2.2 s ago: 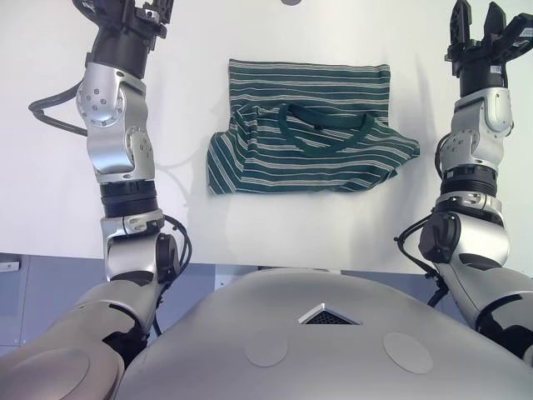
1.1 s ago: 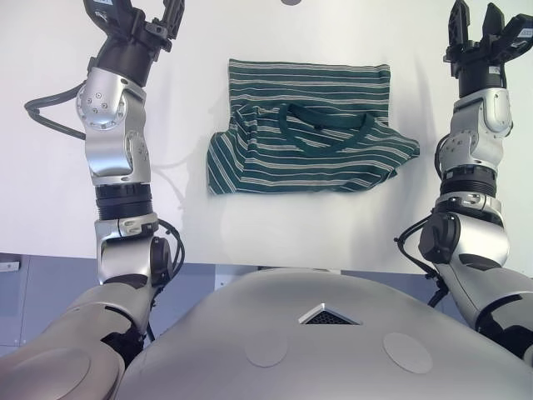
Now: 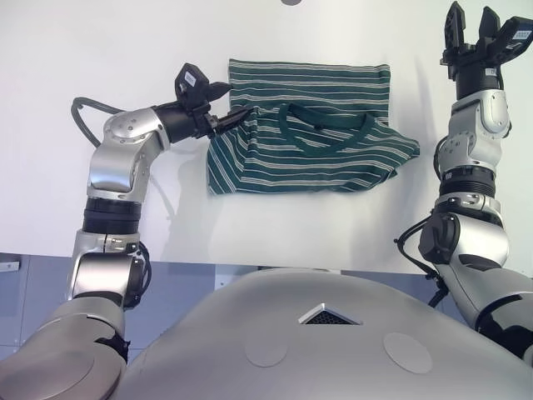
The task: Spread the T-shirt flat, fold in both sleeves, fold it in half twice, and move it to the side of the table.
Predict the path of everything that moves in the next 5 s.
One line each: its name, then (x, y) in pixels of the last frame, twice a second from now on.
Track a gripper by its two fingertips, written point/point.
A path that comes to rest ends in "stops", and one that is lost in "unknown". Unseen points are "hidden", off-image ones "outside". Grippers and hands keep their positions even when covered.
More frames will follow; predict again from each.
green striped T-shirt: (308, 129) (308, 129) (308, 129) (307, 130) (306, 131) (306, 131) (306, 131) (311, 123) (318, 114) (317, 65) (330, 23)
left gripper: (233, 86)/(253, 108) (240, 108)/(248, 116) (247, 116)/(252, 121) (241, 125)/(245, 130) (230, 135)/(235, 140) (230, 135)/(235, 141) (231, 138)/(236, 143) (231, 114)/(237, 119) (231, 82)/(238, 89) (232, 63)/(238, 70) outside
right gripper: (455, 1)/(486, 7) (452, 6)/(483, 11) (435, 29)/(464, 26) (418, 84)/(436, 79) (402, 146)/(406, 141) (405, 142)/(409, 138) (412, 143)/(416, 141) (426, 116)/(430, 113) (441, 81)/(445, 77) (450, 61)/(454, 55) outside

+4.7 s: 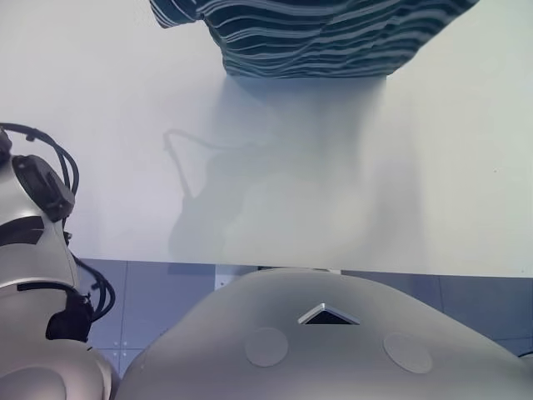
green striped T-shirt: (312, 21) (341, 25) (310, 63) (306, 75) (306, 81) (303, 84) (294, 101) (290, 129) (309, 153) (307, 149) (305, 145)
left gripper: outside outside (187, 0)/(193, 0) (218, 8)/(225, 12) (214, 34)/(224, 48) (230, 96)/(236, 121) (243, 153)/(240, 178) (237, 170)/(236, 196) (237, 61)/(247, 87) (231, 61)/(239, 78) (226, 61)/(230, 69)
right gripper: outside outside outside (371, 0)/(378, 0) (382, 52)/(391, 37) (380, 131)/(387, 107) (371, 183)/(371, 163) (360, 181)/(361, 162) (381, 111)/(391, 90) (391, 103)/(399, 89) (401, 96)/(407, 89)

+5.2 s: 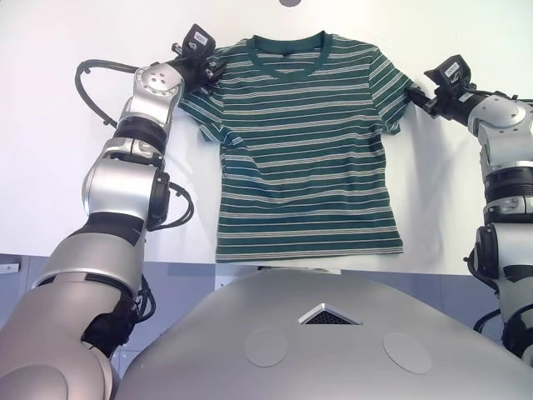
left gripper: (223, 61)/(227, 66) (162, 73)/(180, 76) (184, 97)/(193, 97) (217, 92)/(223, 91) (247, 78)/(253, 77) (272, 71)/(279, 70) (236, 54)/(252, 52) (201, 54)/(221, 51) (196, 61)/(218, 65) (195, 61)/(223, 76) (197, 84)/(227, 101)
right gripper: (406, 93)/(410, 88) (449, 45)/(472, 40) (447, 41)/(471, 37) (438, 47)/(461, 43) (430, 52)/(453, 49) (425, 62)/(445, 61) (418, 82)/(428, 83) (406, 77)/(412, 76) (382, 76)/(395, 70) (352, 90)/(373, 78) (335, 116)/(361, 104)

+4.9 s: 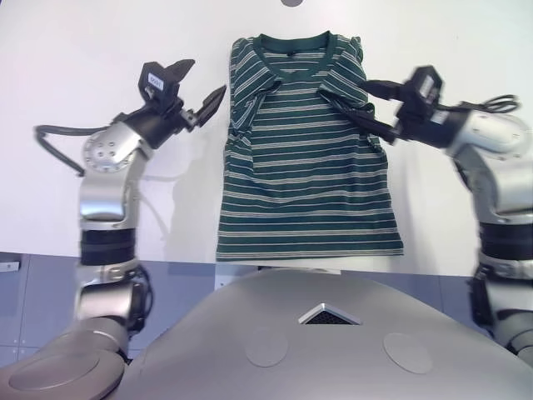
green striped T-shirt: (305, 150) (304, 151) (303, 152) (306, 154) (313, 160) (311, 119) (304, 111) (304, 116) (316, 128) (340, 113) (331, 111)
left gripper: (195, 61)/(227, 84) (208, 176)/(228, 171) (223, 247)/(231, 229) (224, 241)/(227, 234) (214, 230)/(213, 221) (228, 94)/(231, 96) (220, 73)/(225, 77) (204, 61)/(215, 67) (177, 3)/(196, 7) (200, 10)/(221, 18) (220, 51)/(238, 69)
right gripper: (328, 101)/(356, 84) (362, 177)/(380, 185) (379, 230)/(389, 244) (395, 231)/(400, 233) (444, 220)/(448, 211) (401, 98)/(405, 91) (374, 66)/(380, 60) (363, 63)/(374, 49) (312, 149)/(314, 124) (317, 94)/(328, 72) (321, 110)/(327, 85)

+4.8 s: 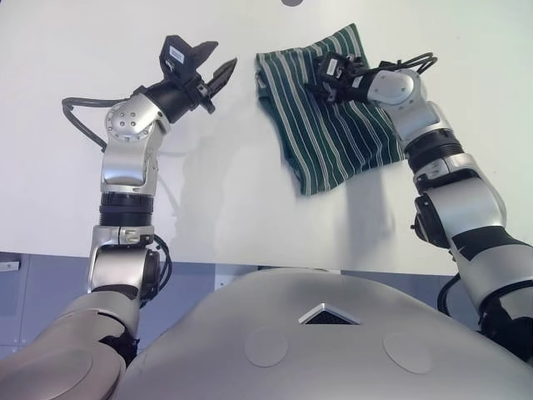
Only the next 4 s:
green striped T-shirt: (331, 112) (332, 109) (329, 117) (326, 125) (314, 158) (302, 180) (291, 159) (282, 141) (274, 127)
left gripper: (218, 42)/(237, 58) (222, 65)/(239, 84) (250, 123)/(265, 120) (278, 181)/(291, 157) (264, 217)/(269, 200) (250, 228)/(249, 220) (239, 150)/(244, 157) (255, 123)/(262, 139) (268, 102)/(276, 124)
right gripper: (303, 86)/(313, 61) (348, 147)/(347, 122) (361, 155)/(366, 152) (374, 162)/(385, 182) (382, 187)/(390, 202) (382, 192)/(386, 199) (354, 130)/(356, 120) (360, 116)/(371, 103) (365, 105)/(382, 90)

